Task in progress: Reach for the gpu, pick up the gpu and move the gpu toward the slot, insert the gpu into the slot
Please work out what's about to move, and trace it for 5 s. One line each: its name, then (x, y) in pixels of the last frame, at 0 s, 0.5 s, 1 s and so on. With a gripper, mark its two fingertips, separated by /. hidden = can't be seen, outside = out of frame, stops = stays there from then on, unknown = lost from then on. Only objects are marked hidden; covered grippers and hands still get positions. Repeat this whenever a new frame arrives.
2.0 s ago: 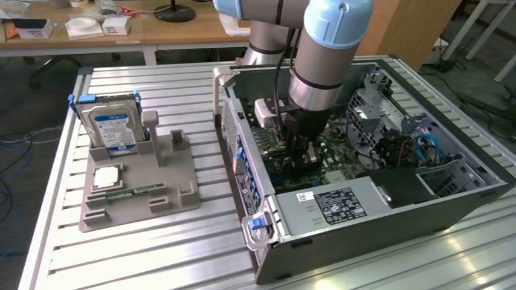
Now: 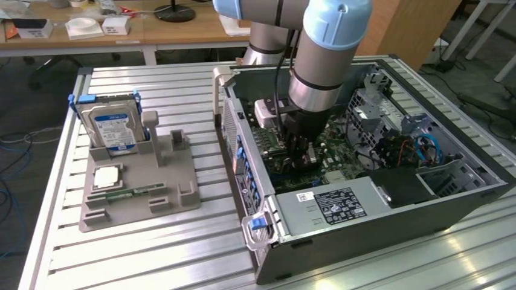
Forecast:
gripper: (288, 165)/(290, 171) (288, 165)/(290, 171) (288, 165)/(290, 171) (287, 164)/(290, 172) (287, 163)/(291, 172) (288, 161)/(292, 170) (289, 158)/(293, 167) (289, 157)/(293, 166) (290, 155)/(294, 165) (291, 157)/(293, 161) (292, 159)/(292, 159)

